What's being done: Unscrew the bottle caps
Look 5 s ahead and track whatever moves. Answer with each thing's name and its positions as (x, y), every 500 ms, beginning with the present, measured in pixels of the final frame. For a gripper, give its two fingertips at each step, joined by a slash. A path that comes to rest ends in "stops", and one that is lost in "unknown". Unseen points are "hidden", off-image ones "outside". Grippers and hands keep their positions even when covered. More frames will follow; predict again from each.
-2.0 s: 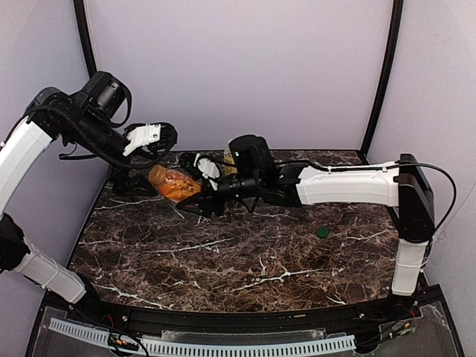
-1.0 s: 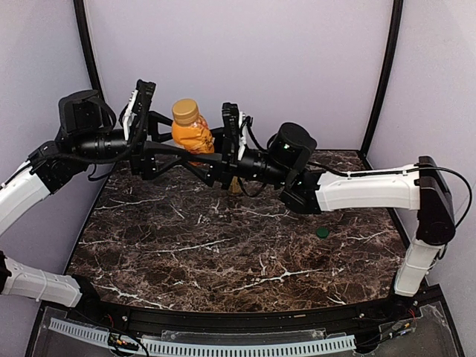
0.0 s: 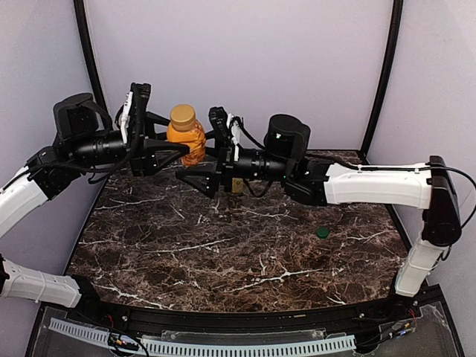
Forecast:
orange juice bottle: (187, 140) (170, 149) (170, 150) (171, 150) (173, 150) (174, 150) (170, 146) (165, 141) (161, 136) (162, 145) (165, 172)
orange bottle cap: (183, 117) (179, 137) (180, 138) (184, 136) (187, 135) (190, 133) (190, 134) (189, 134) (188, 135) (189, 143) (189, 168)
robot's left gripper: (184, 128)/(187, 147) (169, 138)/(178, 159) (169, 139)/(178, 160) (168, 138)/(180, 165) (169, 145)/(180, 174) (173, 149)/(180, 169) (155, 123)/(166, 144) (152, 120)/(161, 140) (153, 120)/(161, 140) (155, 123)/(162, 145) (161, 161)/(163, 186)
robot's right gripper: (177, 174)/(187, 144) (189, 144)/(210, 122) (169, 145)/(192, 126) (173, 145)/(183, 135) (185, 139)/(192, 132) (183, 139)/(192, 131) (190, 138)/(210, 136) (183, 130)/(203, 132) (184, 133)/(194, 134) (184, 139)/(191, 138) (182, 177)/(184, 161)

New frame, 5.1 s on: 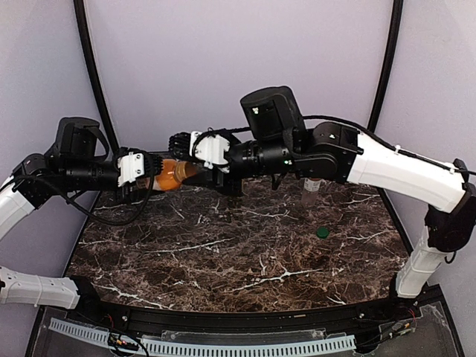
orange juice bottle: (165, 176) (160, 193) (165, 183) (173, 161) (173, 157) (170, 159) (167, 171) (165, 192) (162, 210) (165, 208) (173, 197)
orange bottle cap: (189, 172) (184, 191) (189, 179) (193, 156) (193, 151) (191, 153) (191, 167) (189, 189) (188, 209) (190, 205) (195, 194)
robot's left gripper: (162, 167)/(164, 191) (164, 185)/(164, 210) (171, 176)/(171, 202) (167, 152)/(173, 175) (162, 142)/(170, 164) (162, 140)/(170, 163) (166, 168)/(169, 192) (166, 203)/(164, 227) (166, 204)/(164, 228) (170, 203)/(167, 228) (171, 185)/(172, 209)
robot's right gripper: (183, 182)/(184, 165) (187, 200)/(182, 180) (181, 215)/(178, 164) (184, 122)/(213, 104) (185, 138)/(207, 136) (187, 144)/(196, 143) (186, 183)/(190, 169) (188, 220)/(183, 203) (188, 221)/(182, 204) (183, 223)/(174, 191) (174, 194)/(184, 143)

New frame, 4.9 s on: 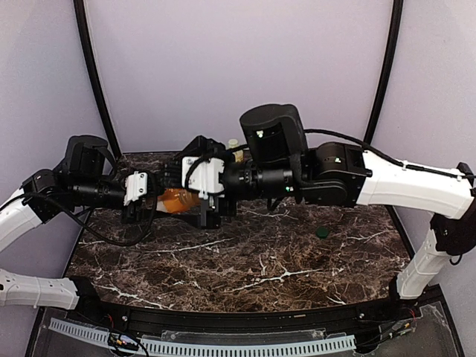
orange juice bottle: (173, 200) (175, 177) (170, 169) (169, 171) (164, 181) (158, 192) (145, 191) (143, 189) (146, 188) (142, 178) (142, 178)
orange bottle cap: (195, 197) (194, 172) (191, 163) (192, 165) (224, 175) (263, 185) (283, 221) (288, 234) stops
robot's left gripper: (171, 189)/(171, 213) (166, 165)/(172, 188) (163, 157)/(170, 180) (162, 157)/(169, 179) (170, 204)/(169, 227) (160, 197)/(164, 219) (141, 195)/(151, 208) (140, 193)/(150, 206) (147, 192)/(154, 206) (150, 181)/(152, 199) (151, 180)/(152, 199)
robot's right gripper: (175, 212)/(177, 158) (191, 136)/(219, 127) (183, 162)/(200, 157) (186, 164)/(194, 160) (190, 214)/(189, 196) (251, 166)/(258, 157) (282, 229)/(291, 225) (281, 236)/(294, 232) (237, 202)/(260, 187) (161, 151)/(169, 123) (137, 166)/(140, 149)

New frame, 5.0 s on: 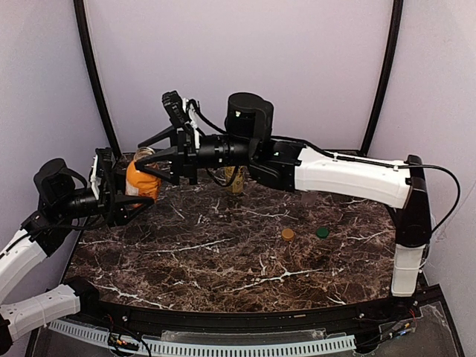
orange juice bottle: (142, 178) (146, 180) (275, 126) (356, 186) (343, 199) (339, 202) stops
robot's left gripper: (151, 180)/(152, 199) (152, 180)/(153, 200) (136, 182)/(151, 203) (119, 190)/(139, 203) (114, 193)/(136, 204) (114, 194)/(135, 204) (114, 194)/(136, 204) (114, 194)/(135, 204) (108, 196)/(131, 203) (95, 197)/(120, 200) (95, 198)/(121, 201)
robot's right gripper: (137, 166)/(139, 150) (138, 167)/(140, 155) (247, 94)/(258, 89) (356, 165)/(367, 166) (345, 184)/(355, 186) (339, 189)/(349, 190) (333, 190)/(350, 191) (335, 161)/(361, 164) (296, 100)/(321, 101) (220, 146)/(244, 137) (229, 147)/(236, 144)

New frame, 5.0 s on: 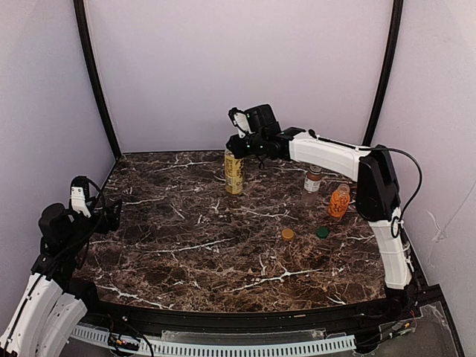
yellow-labelled bottle with pale cap: (234, 168) (210, 166) (154, 183) (144, 188) (140, 182) (125, 153) stops
robot's left gripper: (95, 198)/(121, 201) (107, 196)/(129, 204) (138, 177)/(147, 208) (148, 183)/(152, 210) (145, 181)/(150, 197) (116, 137)/(124, 153) (116, 134)/(121, 148) stops
robot's right gripper: (229, 146)/(235, 145) (210, 138)/(216, 135) (150, 154)/(156, 149) (142, 154)/(147, 149) (142, 156)/(155, 142) (159, 136)/(182, 132) (154, 148)/(165, 147) (154, 149)/(163, 149) stops

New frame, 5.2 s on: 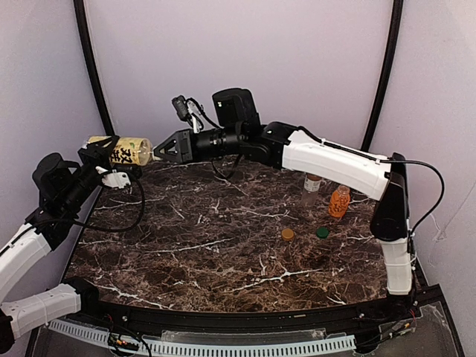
yellow-labelled bottle with pale cap: (123, 150) (133, 169) (137, 190) (138, 201) (141, 182) (137, 156) (135, 151) (137, 157) (142, 184) (143, 213) (143, 213)
robot's left gripper: (118, 137)/(123, 151) (126, 160)/(130, 177) (140, 192)/(142, 210) (145, 202)/(146, 220) (144, 185)/(147, 203) (129, 147)/(138, 162) (127, 141)/(135, 156) (127, 143)/(135, 157) (141, 179)/(144, 196) (146, 213)/(146, 230) (149, 205)/(150, 223)
robot's right gripper: (156, 154)/(161, 153) (158, 169)/(162, 162) (166, 195)/(164, 182) (173, 209)/(163, 180) (172, 177)/(183, 131) (163, 145)/(185, 137) (157, 138)/(171, 137) (159, 145)/(166, 144) (166, 188)/(169, 177) (171, 218)/(167, 206) (171, 227)/(161, 183)

